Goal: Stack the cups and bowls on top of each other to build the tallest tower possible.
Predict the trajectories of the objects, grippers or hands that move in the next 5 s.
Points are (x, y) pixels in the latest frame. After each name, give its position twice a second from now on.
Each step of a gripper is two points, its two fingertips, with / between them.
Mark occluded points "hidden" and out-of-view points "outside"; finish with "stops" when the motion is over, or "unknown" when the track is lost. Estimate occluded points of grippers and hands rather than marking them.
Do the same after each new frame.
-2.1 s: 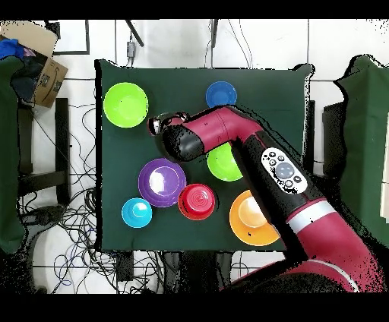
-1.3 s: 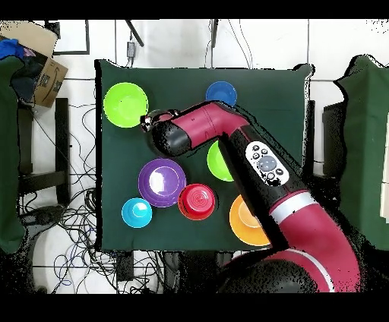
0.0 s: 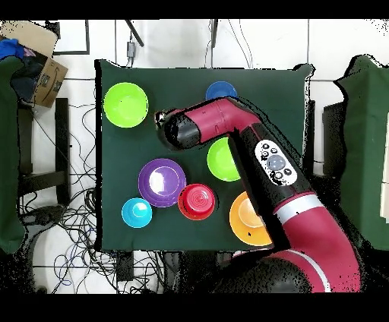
gripper: (167, 112)/(179, 111) (183, 111)/(196, 111) (199, 110)/(212, 109) (212, 111)/(225, 110) (228, 109)/(241, 107) (233, 112)/(246, 108) (234, 118)/(246, 113) (228, 124)/(239, 119) (226, 127)/(236, 122) (225, 130)/(236, 125) (230, 135)/(240, 130)

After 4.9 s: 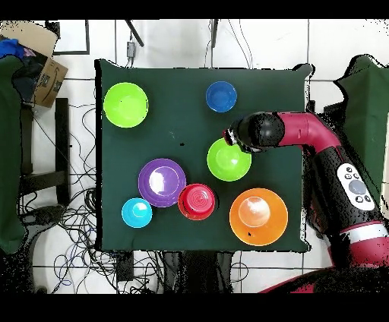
lime green bowl: (229, 159) (227, 161) (224, 161) (224, 160) (224, 160) (224, 160) (223, 161) (222, 161) (221, 157) (227, 143) (238, 127)
gripper: (229, 133)/(239, 129) (233, 150)/(243, 145) (235, 157)/(244, 151) (235, 158)/(244, 152) (231, 151)/(240, 145) (227, 147)/(237, 141) (229, 147)/(236, 143) (232, 145)/(233, 145) (232, 143)/(232, 143) (239, 129)/(239, 129) (258, 111)/(258, 111)

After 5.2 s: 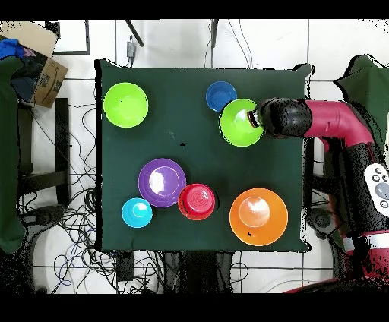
lime green bowl: (243, 122) (238, 123) (238, 122) (239, 120) (238, 124) (237, 148) (233, 162) (228, 166) (223, 172) (219, 181) (217, 190)
gripper: (260, 109)/(260, 109) (258, 110)/(258, 110) (260, 109)/(260, 109) (264, 106)/(264, 106) (266, 108)/(266, 108) (266, 137)/(266, 137) (262, 148)/(262, 148) (254, 152)/(254, 152) (247, 157)/(247, 157) (242, 167)/(242, 167) (239, 175)/(239, 175)

